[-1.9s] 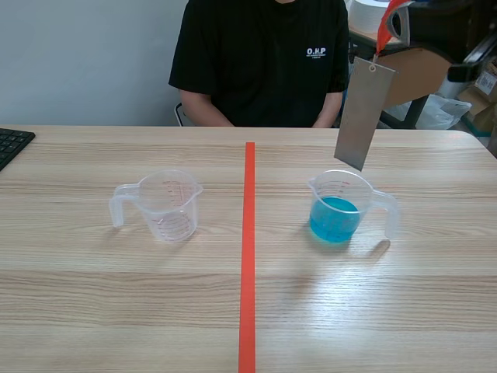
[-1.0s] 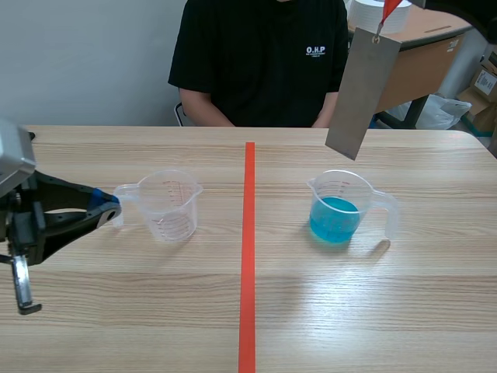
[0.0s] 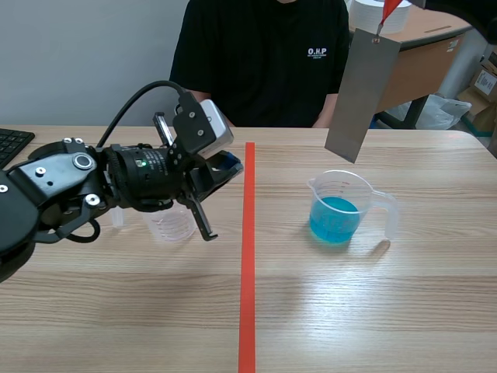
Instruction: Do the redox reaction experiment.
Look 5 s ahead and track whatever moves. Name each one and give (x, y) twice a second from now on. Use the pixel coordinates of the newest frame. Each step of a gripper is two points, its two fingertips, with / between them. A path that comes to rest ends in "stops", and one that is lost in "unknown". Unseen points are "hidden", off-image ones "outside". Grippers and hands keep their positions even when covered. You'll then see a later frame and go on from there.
robot's left gripper: (236, 163)/(236, 163) (281, 142)/(281, 142) (295, 150)/(295, 150) (307, 138)/(307, 138) (306, 136)/(306, 136) (306, 137)/(306, 137) (306, 137)/(306, 137) (306, 137)/(306, 137) (249, 145)/(249, 145) (125, 188)/(125, 188) outside

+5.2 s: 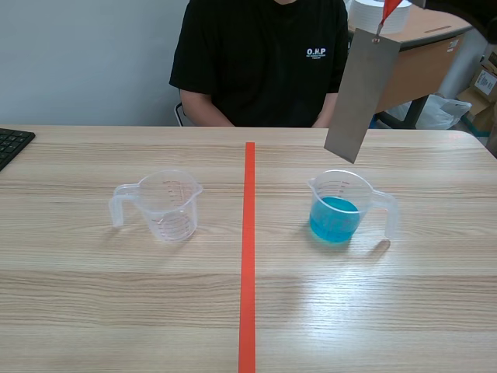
metal plate with red clip: (363, 91) (363, 91) (326, 91) (247, 79) (183, 77) (143, 90) (133, 105) (143, 121) (153, 138) (169, 155) (176, 170)
robot's right gripper: outside outside outside outside outside outside outside (128, 24)/(130, 23) (139, 66)/(141, 65) (159, 91)/(160, 90) (176, 111)/(177, 110)

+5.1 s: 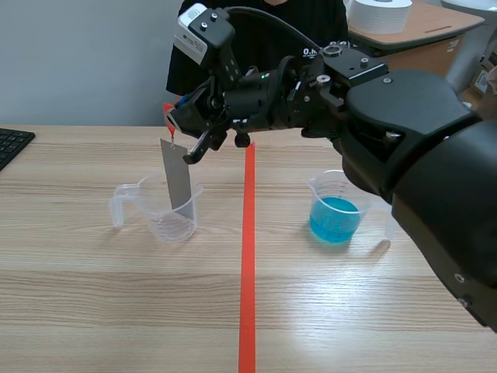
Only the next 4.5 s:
metal plate with red clip: (177, 173) (162, 186) (156, 193) (151, 200) (146, 207) stops
robot's left gripper: outside outside outside outside outside (6, 247)/(62, 308) (30, 171)/(85, 228) (36, 158)/(94, 209) (36, 155)/(95, 205) (36, 152)/(95, 203)
robot's right gripper: (171, 116)/(172, 114) (159, 133)/(175, 113) (108, 136)/(153, 95) (178, 126)/(221, 88) (215, 167)/(266, 116) (257, 187)/(323, 122) (309, 189)/(379, 127) (312, 195)/(380, 129) (314, 201)/(381, 135) (315, 207)/(382, 141)

